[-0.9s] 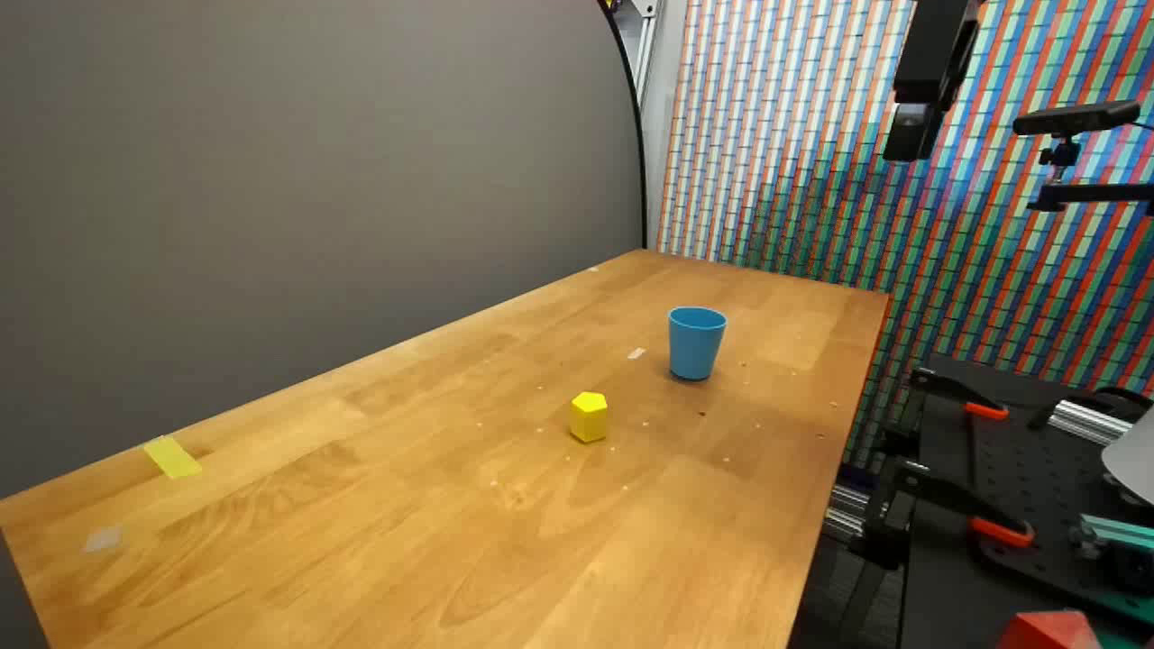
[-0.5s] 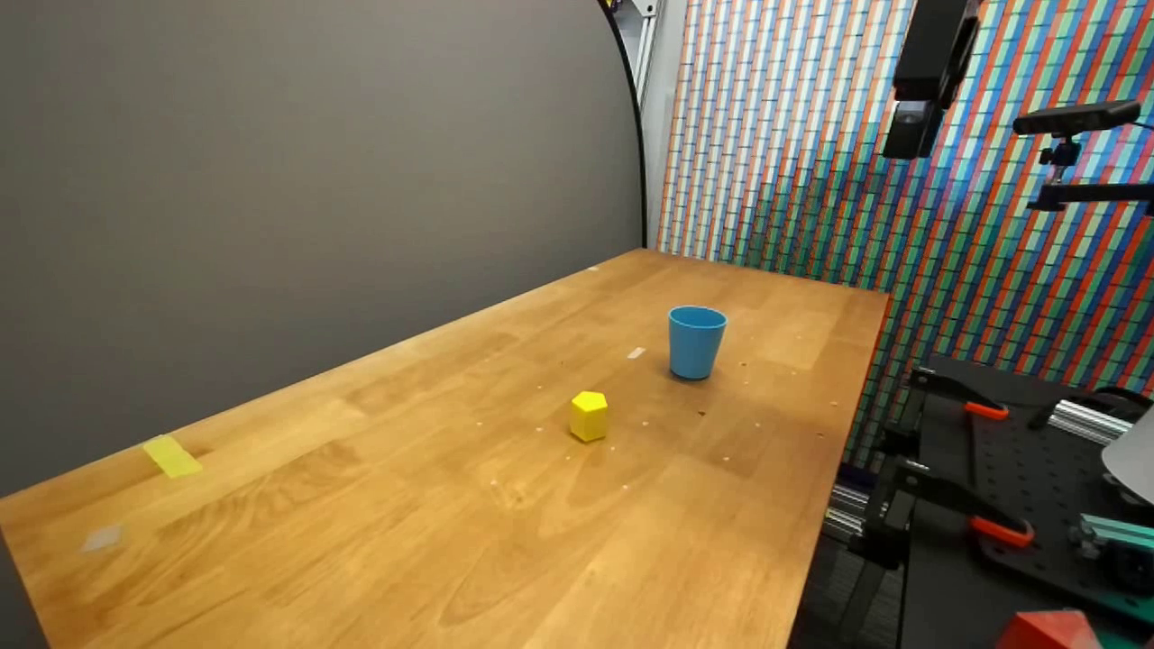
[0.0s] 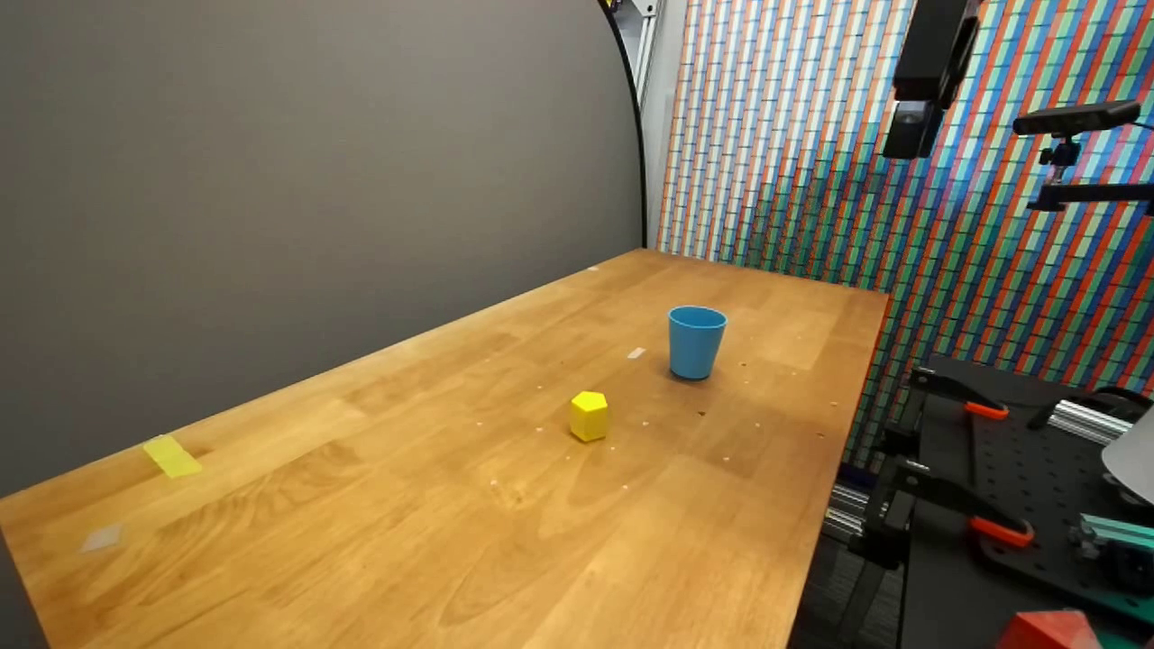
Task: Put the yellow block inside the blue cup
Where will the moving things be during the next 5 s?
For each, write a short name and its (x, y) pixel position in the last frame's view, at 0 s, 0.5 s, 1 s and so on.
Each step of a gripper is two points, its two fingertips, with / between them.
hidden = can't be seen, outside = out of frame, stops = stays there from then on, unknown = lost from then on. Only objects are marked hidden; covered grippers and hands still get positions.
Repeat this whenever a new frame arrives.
yellow block: (588, 416) (588, 416) (588, 416) (585, 417) (569, 417) (554, 410) (559, 405) (589, 371) (656, 285) (718, 283) (710, 298)
gripper: (911, 156)/(896, 159) (865, 180)/(836, 187) (769, 309)/(734, 341) (668, 356)/(629, 399) (584, 412)/(538, 459) (564, 388)/(518, 434) (576, 382)/(535, 423) (582, 390)/(561, 412) (671, 276)/(649, 296) (745, 275)/(719, 293) (721, 305)/(693, 319)

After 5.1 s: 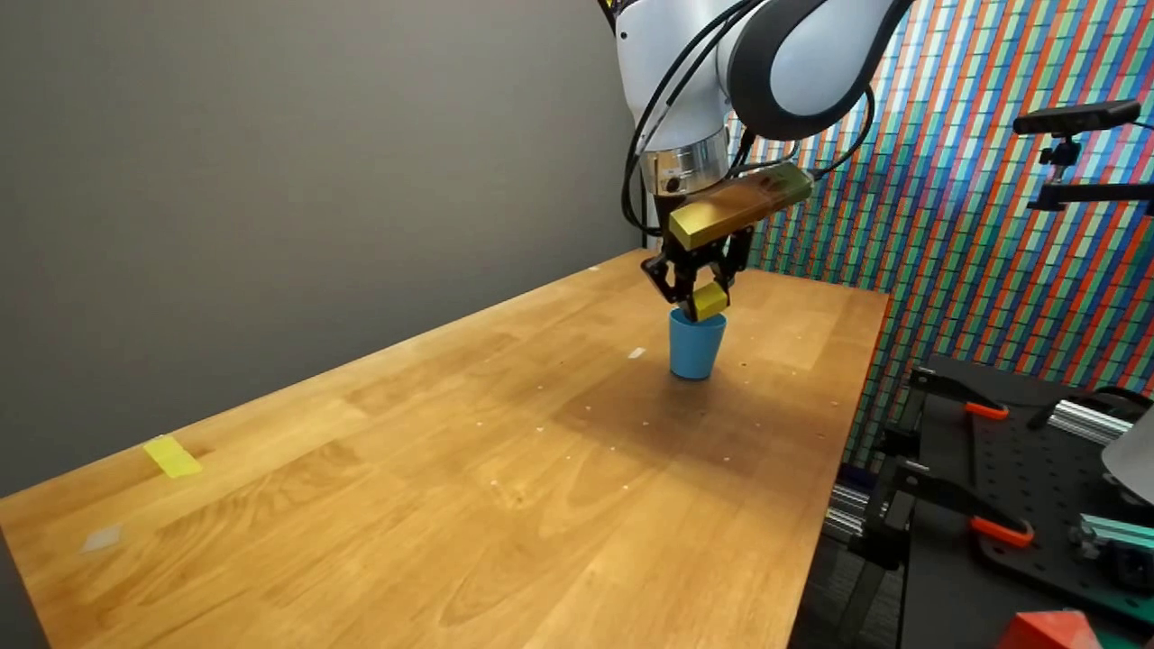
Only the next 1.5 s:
gripper: (720, 304)/(692, 318) (720, 294)/(683, 310) (699, 280)/(642, 302) (625, 213)/(566, 221)

